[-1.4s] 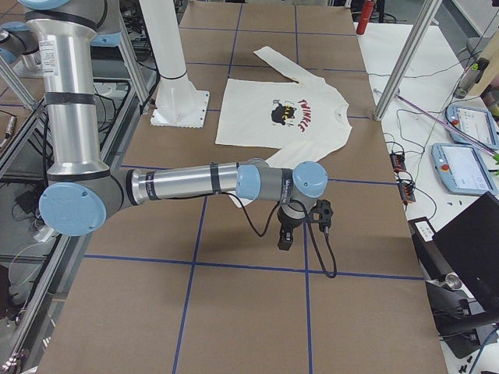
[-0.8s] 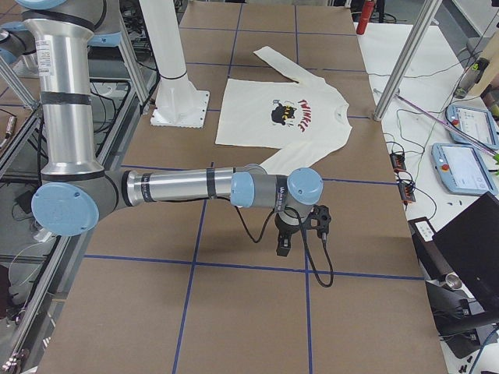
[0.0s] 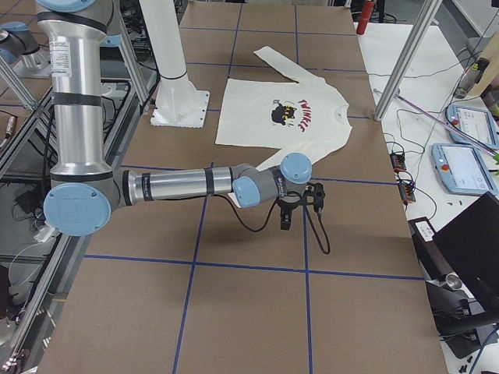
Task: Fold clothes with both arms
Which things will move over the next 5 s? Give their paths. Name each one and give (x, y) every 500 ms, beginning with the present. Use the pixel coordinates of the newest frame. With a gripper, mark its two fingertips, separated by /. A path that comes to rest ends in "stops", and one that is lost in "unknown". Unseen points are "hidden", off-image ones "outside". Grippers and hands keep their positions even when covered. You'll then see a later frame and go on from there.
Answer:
robot's right gripper: (285, 203)/(284, 226) (265, 185)/(262, 206) (252, 181)/(246, 201) (243, 190)/(237, 207) (242, 197)/(237, 211) (240, 202)/(237, 210) (241, 199)/(241, 199) (251, 158)/(251, 158) (285, 90)/(285, 90) (299, 62)/(299, 62) (297, 69)/(297, 69)

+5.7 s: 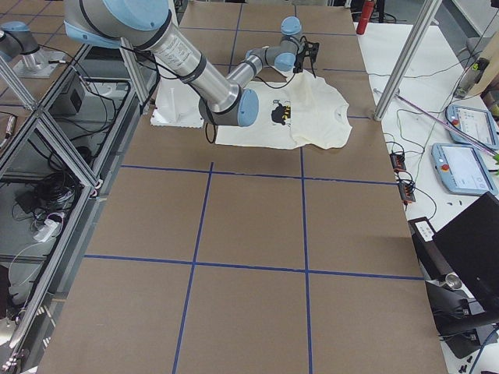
robot's left gripper: outside/(286, 1) outside/(285, 1) (287, 0)/(284, 5) (278, 24)/(277, 28) (271, 35)/(272, 39) (269, 40)/(271, 44) (267, 44)/(268, 48) (266, 44)/(268, 49) (266, 46)/(267, 50) stops
robot's right gripper: (300, 72)/(300, 72) (305, 68)/(305, 69) (308, 59)/(305, 71) (307, 79)/(301, 95) (310, 105)/(304, 123) (309, 113)/(303, 130) stops

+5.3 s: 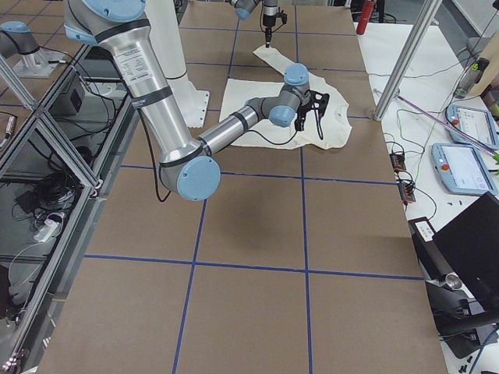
robot's left gripper: (267, 48)/(267, 48) (278, 50)/(278, 50) (302, 55)/(302, 55) (331, 66)/(331, 66) (324, 94)/(324, 94) (321, 109)/(321, 109) (320, 116)/(320, 116) (317, 118)/(319, 119) (307, 109)/(312, 111) (292, 82)/(295, 82) (283, 67)/(286, 68)
robot's right gripper: (308, 112)/(302, 129) (307, 114)/(301, 132) (306, 126)/(300, 144) (301, 134)/(295, 153) (300, 140)/(294, 161) (299, 144)/(293, 165) (298, 145)/(292, 166) (298, 146)/(292, 167) (294, 140)/(287, 160) (269, 129)/(259, 146) (240, 125)/(228, 139)

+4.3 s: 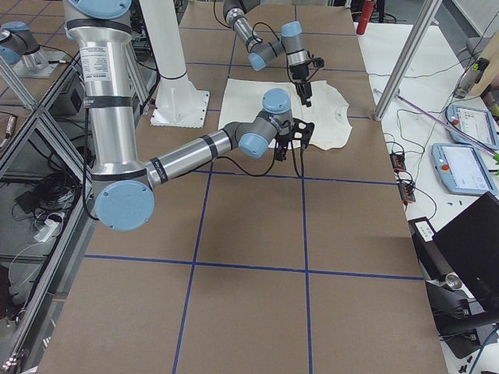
robot's left gripper: (297, 94)/(301, 95) (286, 71)/(288, 71) (282, 66)/(284, 66) (282, 66)/(284, 66) (282, 66)/(284, 66) (283, 65)/(285, 66) (283, 65)/(285, 65) (271, 65)/(274, 65) (245, 69)/(248, 72) (234, 73)/(236, 78) (231, 76)/(233, 80)
robot's right gripper: (282, 134)/(273, 152) (252, 126)/(241, 141) (228, 129)/(216, 141) (222, 135)/(211, 146) (221, 136)/(211, 146) (220, 138)/(212, 146) (217, 140)/(217, 141) (219, 136)/(219, 136) stops

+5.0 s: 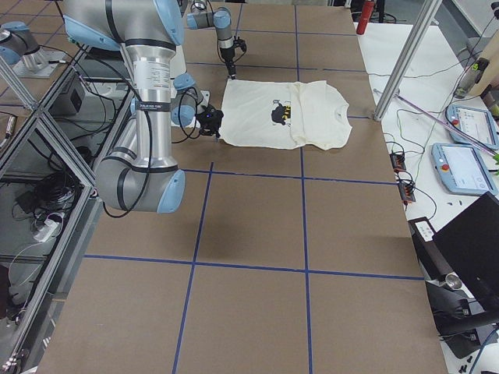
cream long-sleeve printed shirt: (283, 115) (283, 115) (283, 115) (284, 114) (285, 114) (286, 113) (291, 113) (297, 114) (300, 114) stops
robot's left gripper: (231, 76)/(233, 80) (228, 78)/(230, 81) (228, 80)/(228, 80) (227, 77)/(227, 77) (219, 69)/(219, 69) (230, 59)/(231, 59) (263, 61)/(263, 61) (285, 60)/(285, 60) (304, 66)/(304, 66) (311, 74)/(311, 74) (312, 75)/(312, 75)
robot's right gripper: (219, 137)/(219, 137) (219, 137)/(219, 138) (219, 137)/(219, 138) (219, 136)/(219, 137) (210, 128)/(210, 128) (227, 116)/(227, 117) (267, 121)/(266, 121) (293, 128)/(293, 128) (313, 131)/(313, 132) (323, 140)/(323, 141) (326, 142)/(326, 142)

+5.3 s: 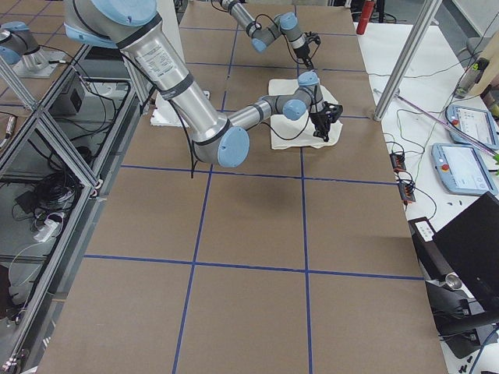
cream long-sleeve printed shirt: (303, 115) (303, 115) (303, 115) (303, 115) (303, 115) (303, 115) (282, 120) (253, 128) (238, 132) (235, 133) (232, 133)
robot's left gripper: (312, 74)/(312, 75) (314, 69)/(316, 72) (310, 66)/(312, 69) (309, 66)/(311, 69) (309, 66)/(311, 69) (309, 66)/(311, 69) (309, 66)/(311, 69) (305, 66)/(307, 68) (283, 73)/(285, 74) (258, 86)/(261, 88) (247, 92)/(251, 96)
robot's right gripper: (326, 141)/(326, 141) (327, 126)/(322, 134) (300, 124)/(290, 138) (285, 134)/(273, 146) (283, 139)/(273, 149) (280, 144)/(278, 146) (267, 139)/(266, 140) (209, 126)/(209, 127) (178, 122)/(175, 125) (205, 121)/(192, 131) (233, 125)/(218, 137)

